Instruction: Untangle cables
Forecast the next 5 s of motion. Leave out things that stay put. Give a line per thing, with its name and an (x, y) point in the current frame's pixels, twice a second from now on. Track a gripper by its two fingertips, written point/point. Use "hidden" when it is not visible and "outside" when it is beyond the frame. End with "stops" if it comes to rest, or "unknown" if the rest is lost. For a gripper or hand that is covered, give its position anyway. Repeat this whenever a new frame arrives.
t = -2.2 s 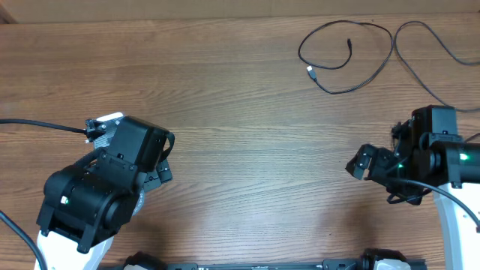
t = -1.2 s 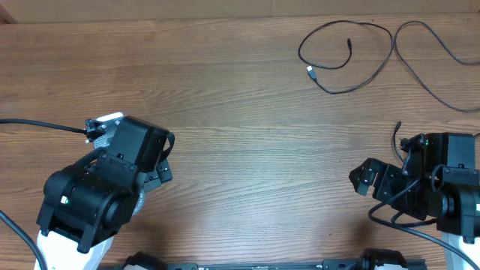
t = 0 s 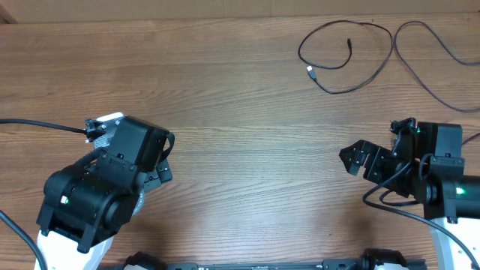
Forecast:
robot's right gripper: (343, 155)/(376, 169) (333, 169)/(364, 177) (330, 164)/(359, 169) (333, 154)/(365, 148) (329, 161)/(362, 147) (334, 156)/(368, 146) (338, 155)/(371, 149) (340, 155)/(376, 148) (344, 153)/(381, 149) stops

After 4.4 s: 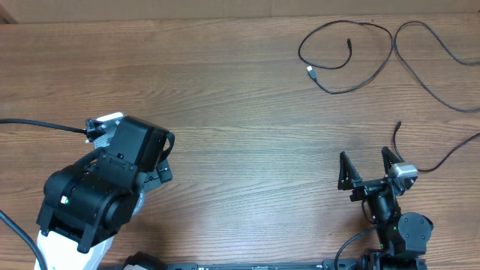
robot's left gripper: (101, 175)/(151, 159) (101, 175)/(151, 159) (83, 184)/(131, 160) (28, 268)/(69, 223) outside outside (39, 249)/(51, 225) (91, 160)/(117, 145) (99, 160)/(131, 146) (114, 166)/(149, 154) (111, 164)/(152, 156)

